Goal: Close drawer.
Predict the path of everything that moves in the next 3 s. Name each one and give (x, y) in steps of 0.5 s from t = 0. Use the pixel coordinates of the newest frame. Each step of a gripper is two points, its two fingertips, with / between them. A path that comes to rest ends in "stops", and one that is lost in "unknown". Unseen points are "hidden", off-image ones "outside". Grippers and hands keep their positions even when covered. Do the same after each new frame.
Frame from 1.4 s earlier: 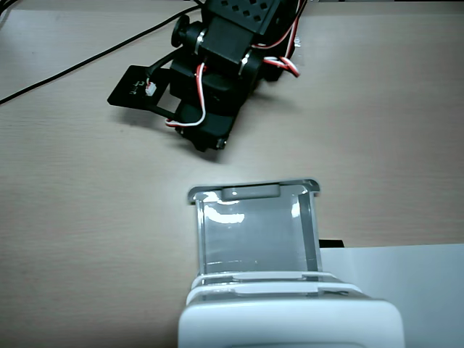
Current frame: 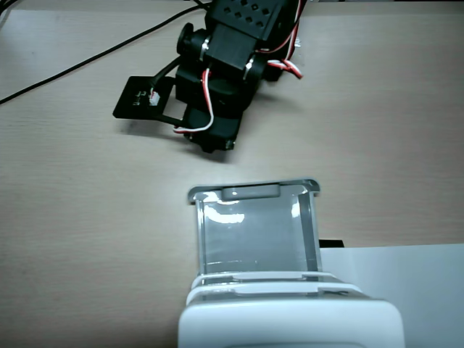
clear gray plastic drawer: (257, 234) (257, 234) (257, 234) (258, 252) (262, 296) (264, 313) (264, 313)
gripper: (209, 150)/(209, 150) (212, 153)/(212, 153) (232, 167)/(232, 167) (247, 183)/(247, 183) (252, 239)/(252, 239) (239, 266)/(239, 266) (225, 214)/(225, 214)

